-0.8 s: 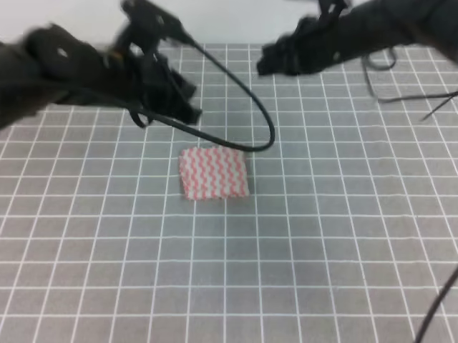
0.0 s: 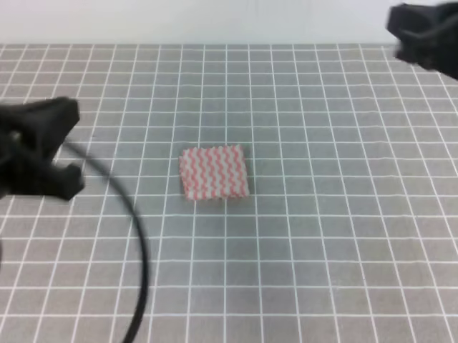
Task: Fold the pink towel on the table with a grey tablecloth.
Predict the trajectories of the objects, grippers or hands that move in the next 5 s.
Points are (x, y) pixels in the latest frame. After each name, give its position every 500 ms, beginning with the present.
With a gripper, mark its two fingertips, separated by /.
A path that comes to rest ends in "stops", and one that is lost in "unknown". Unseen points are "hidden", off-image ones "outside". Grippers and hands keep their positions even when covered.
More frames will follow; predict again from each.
left gripper: (77, 193)/(81, 179) (26, 342)/(29, 334) outside outside outside outside outside outside outside outside outside

